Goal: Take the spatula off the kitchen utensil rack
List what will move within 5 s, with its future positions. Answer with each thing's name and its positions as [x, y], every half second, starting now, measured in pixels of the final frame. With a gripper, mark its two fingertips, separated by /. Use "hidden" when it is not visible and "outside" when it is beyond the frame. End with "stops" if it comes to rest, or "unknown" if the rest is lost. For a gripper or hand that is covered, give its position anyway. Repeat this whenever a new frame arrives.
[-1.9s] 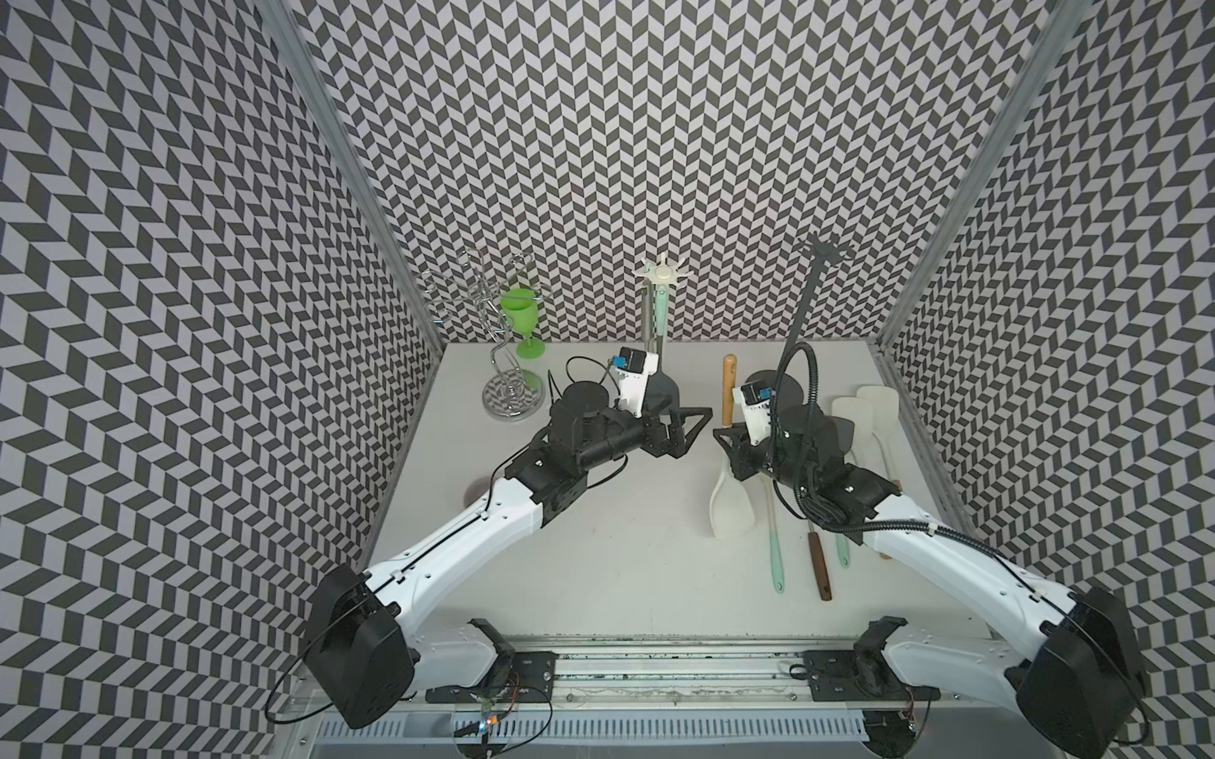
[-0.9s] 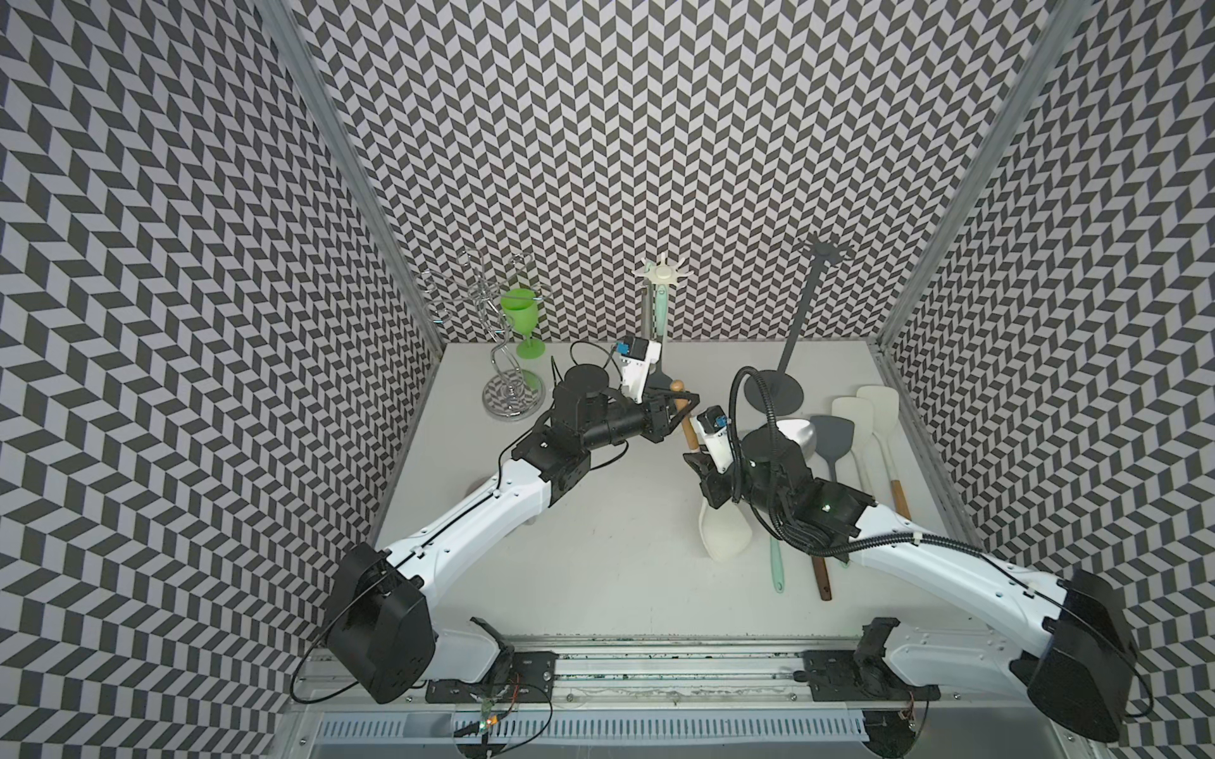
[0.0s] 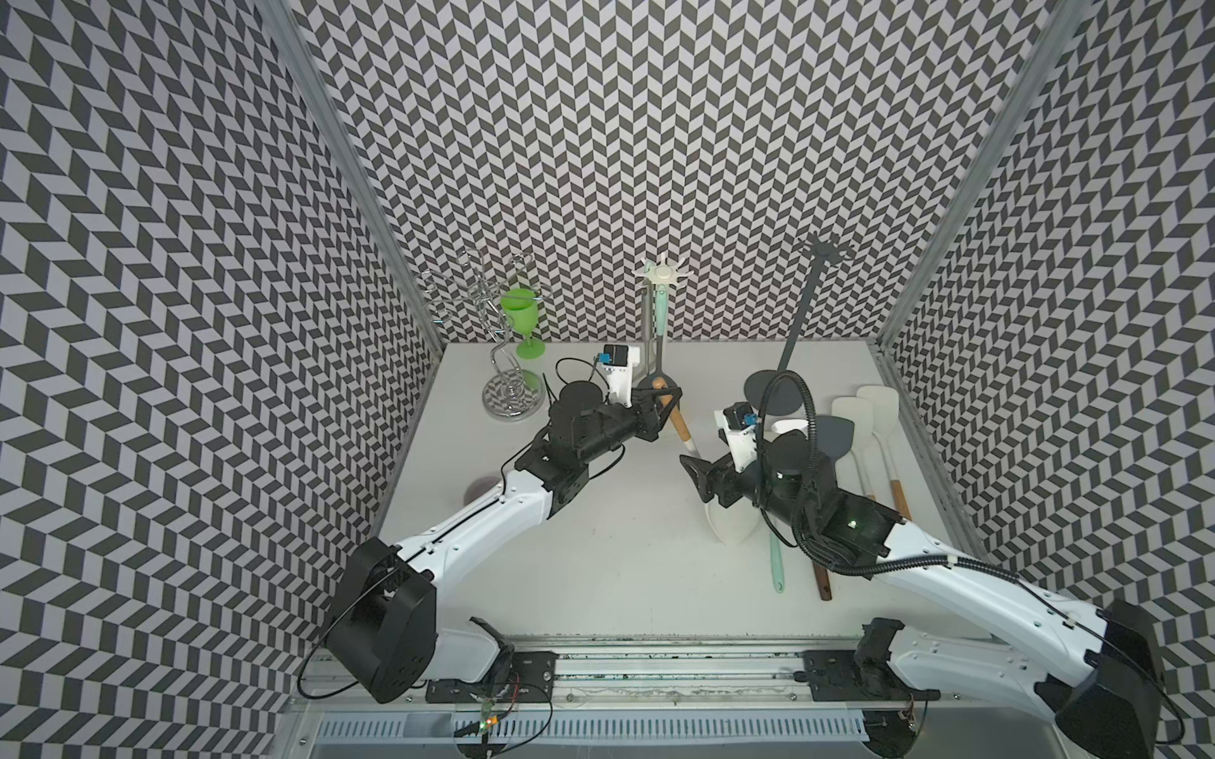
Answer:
cream spatula with wooden handle: [708, 474] [712, 444] [725, 421] [735, 423] [740, 429] [746, 425] [750, 419] [767, 421] [738, 469] [728, 478] [729, 488]
robot's left gripper: [675, 391]/[682, 392] [671, 377]/[679, 380] [677, 370]/[686, 374] [693, 383]/[702, 388] [695, 400]/[704, 405] [685, 412]/[694, 418] [676, 409]/[702, 427] [643, 400]/[689, 416] [600, 446]/[643, 453] stops
robot's right gripper: [683, 455]/[718, 433] [734, 410]/[767, 418] [719, 421]/[721, 461] [725, 404]/[719, 435] [721, 410]/[717, 435] [723, 414]/[722, 419] [732, 415]/[731, 420] [754, 423]/[756, 427] [723, 479]/[728, 480] [724, 487]/[729, 487] [732, 504]/[737, 503]

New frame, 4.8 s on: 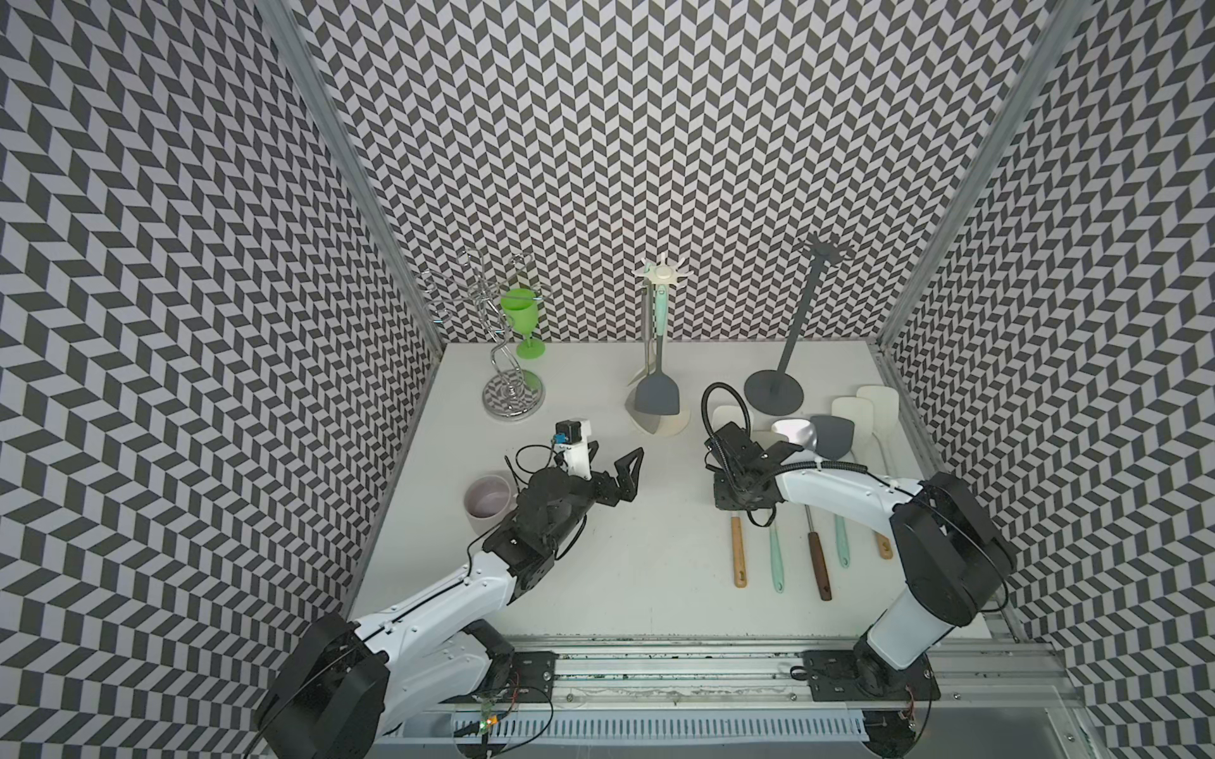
robot's right gripper: [730, 496]/[735, 496] [732, 509]/[737, 509] [727, 510]/[731, 510] [718, 508]/[723, 508] [707, 507]/[729, 508] [725, 497]/[756, 499] [734, 520]/[759, 520] [747, 524]/[768, 525] [753, 514]/[762, 514] [756, 512]/[759, 512] [756, 515]/[774, 514]

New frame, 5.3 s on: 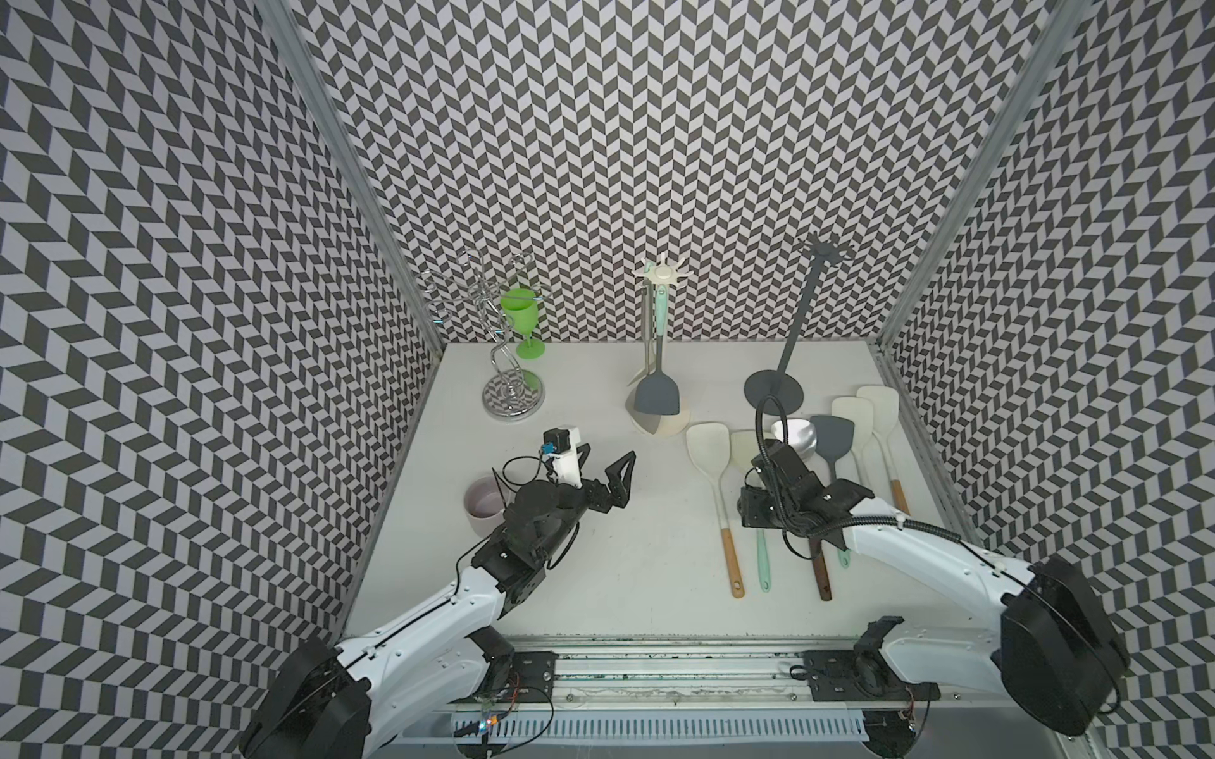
cream utensil rack with hanging utensils: [657, 353] [657, 353] [657, 353] [657, 353] [657, 353] [657, 353] [657, 353] [657, 353] [653, 353] [638, 349] [632, 349]
robot's left gripper: [590, 446]/[634, 454] [590, 445]/[633, 454] [588, 443]/[631, 451] [575, 443]/[618, 452] [561, 448]/[602, 458] [578, 454]/[620, 462] stops
robot's right gripper: [740, 505]/[765, 505] [710, 547]/[736, 542] [702, 555]/[728, 550] [709, 520]/[750, 516] [734, 485]/[777, 479] [695, 411]/[710, 408] [682, 376]/[688, 376] [675, 405]/[678, 405] [659, 411]/[662, 411] [643, 403]/[646, 403] [628, 404]/[632, 405]

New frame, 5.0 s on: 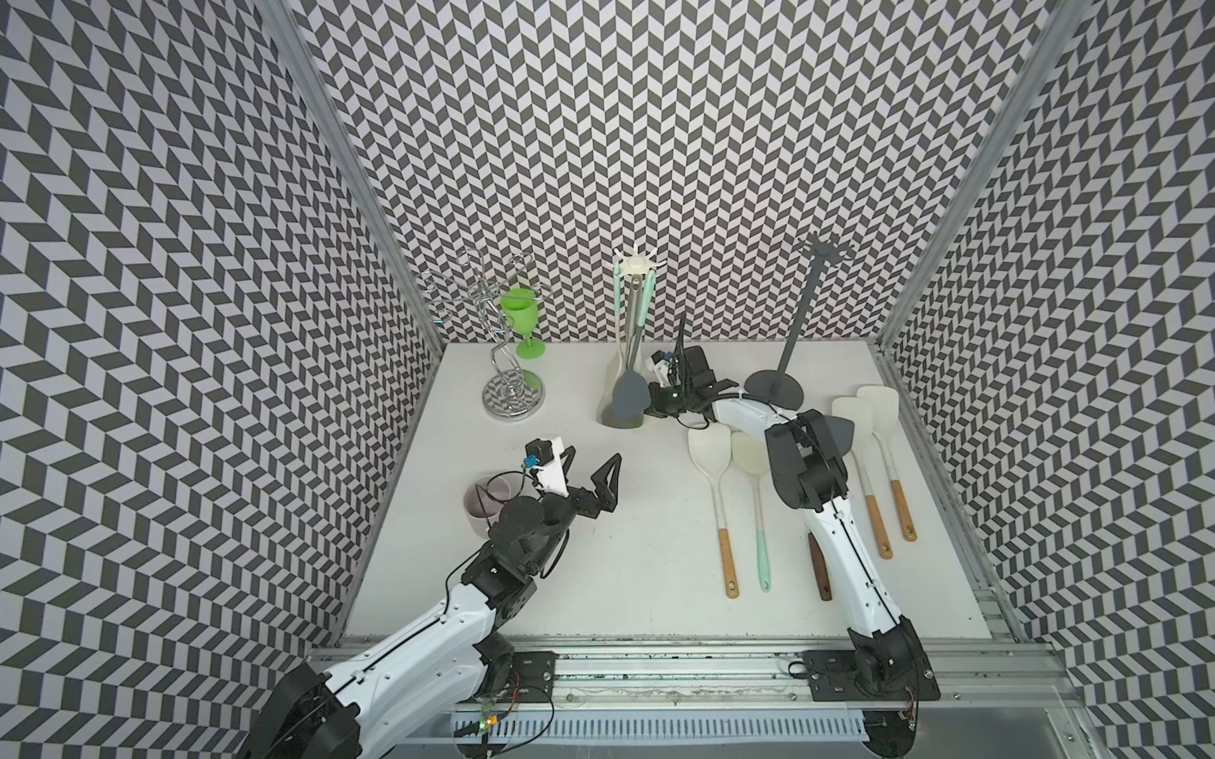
dark grey spatula with mint handle: [636, 359] [636, 361] [645, 354] [655, 346] [650, 347] [651, 345] [652, 344] [663, 344] [674, 345] [673, 392] [673, 439]
robot's right gripper: [628, 404]/[632, 405] [635, 406]/[642, 408] [657, 382]/[669, 382] [661, 360]/[678, 352] [646, 344]/[662, 336] [645, 326]/[656, 321] [647, 324]/[650, 323] [656, 327]/[659, 325] [669, 323]/[672, 322] [686, 363]/[689, 362] [673, 427]/[676, 425]

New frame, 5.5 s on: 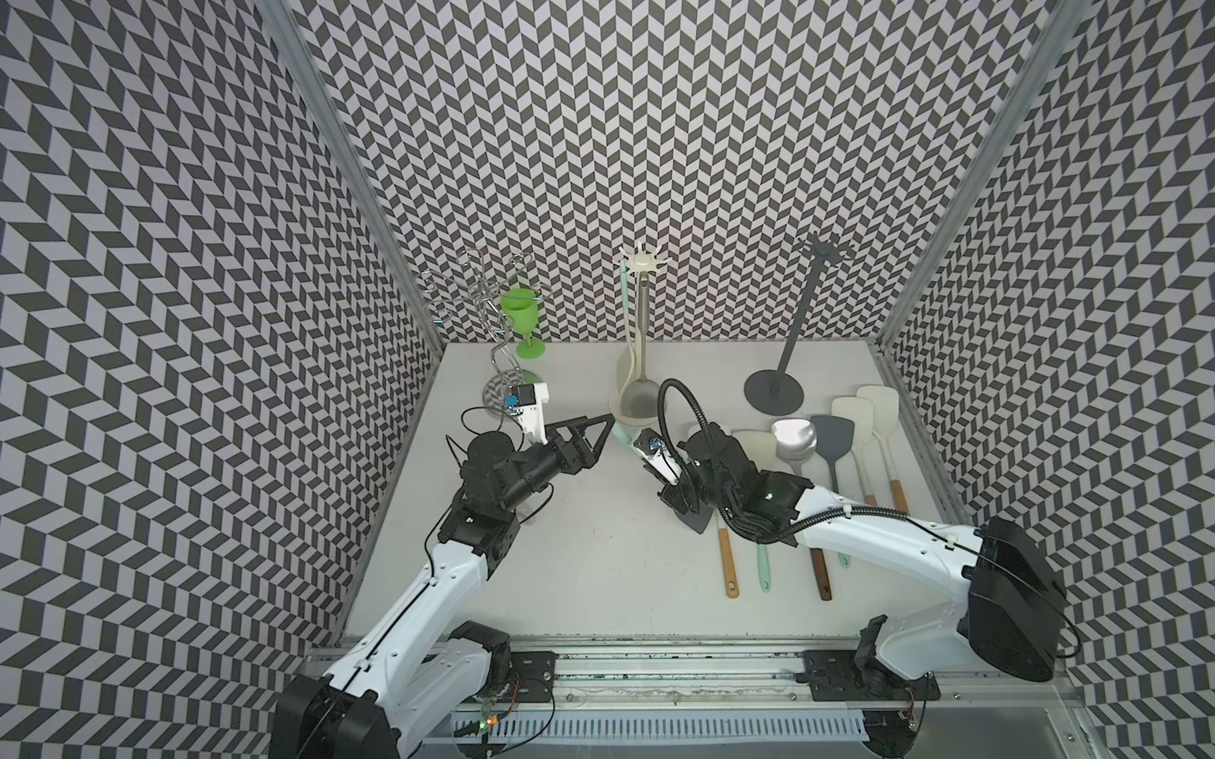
dark grey spatula with mint handle: [672, 486] [669, 479] [672, 471] [693, 442] [718, 411] [728, 411] [734, 412] [743, 391] [736, 395] [696, 449] [678, 474]
robot's left gripper: [589, 420]/[614, 419] [604, 427]/[606, 427] [599, 433]/[602, 433] [611, 411]/[614, 412] [637, 400]/[642, 403] [650, 407]/[655, 410] [651, 417]/[656, 420] [651, 421]/[669, 432] [623, 426]/[665, 443] [582, 446]/[623, 450] [580, 446]/[619, 450]
robot's right gripper: [647, 463]/[649, 460] [641, 463]/[643, 460] [638, 462]/[660, 434] [665, 435]/[711, 414] [702, 412]/[715, 430] [696, 404]/[692, 426] [690, 403]/[689, 408] [696, 394]/[696, 397] [709, 417]/[710, 419] [672, 488]/[675, 488] [665, 504]/[668, 504]

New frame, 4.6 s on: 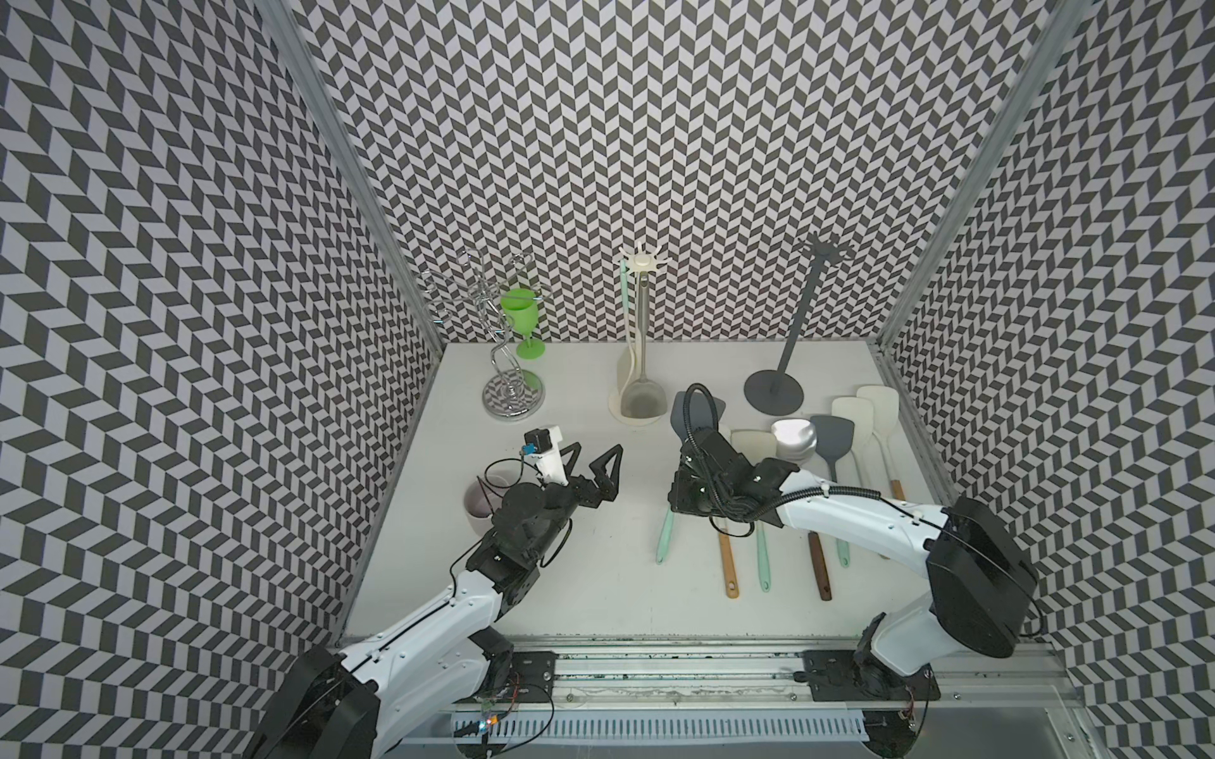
dark grey spatula with mint handle: [687, 461] [676, 477] [674, 491] stops
robot's left gripper: [581, 445]/[621, 449] [580, 446]/[619, 450] [579, 446]/[618, 450] [579, 447]/[618, 451] [579, 447]/[618, 450] [569, 441]/[606, 447] [573, 473]/[603, 477] [572, 489]/[603, 489] [583, 466]/[622, 462] [588, 386]/[627, 385] [570, 316]/[600, 324]
robot's right gripper: [672, 494]/[675, 495] [663, 506]/[666, 506] [673, 523]/[677, 523] [676, 527]/[679, 527] [674, 527]/[691, 527] [664, 497]/[706, 491] [706, 502]/[747, 492] [744, 499]/[775, 485] [711, 487]/[738, 474] [716, 462]/[730, 457] [726, 461]/[737, 457]

